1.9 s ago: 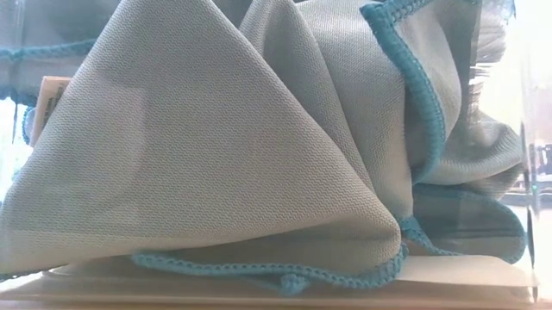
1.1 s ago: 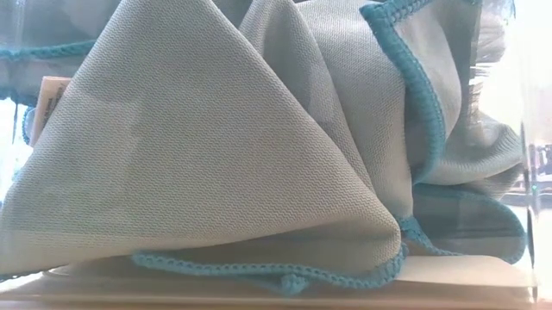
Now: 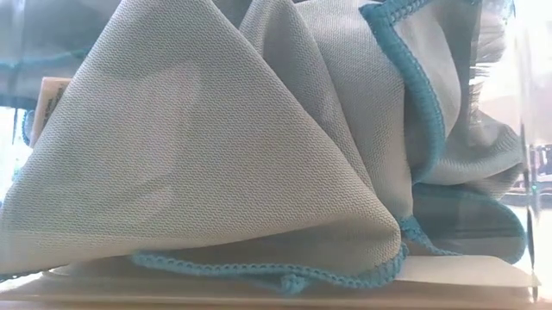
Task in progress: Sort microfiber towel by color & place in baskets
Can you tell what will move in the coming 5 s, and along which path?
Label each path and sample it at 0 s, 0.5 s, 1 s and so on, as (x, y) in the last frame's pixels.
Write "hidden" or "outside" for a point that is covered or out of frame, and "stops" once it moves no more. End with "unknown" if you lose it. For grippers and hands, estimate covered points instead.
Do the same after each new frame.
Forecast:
clear plastic bin: (266, 142) (265, 144) (265, 146) (264, 148) (248, 149) (231, 150) stops
grey towel with teal trim: (263, 142) (262, 146) (262, 150) (261, 153) (245, 159) (229, 165) stops

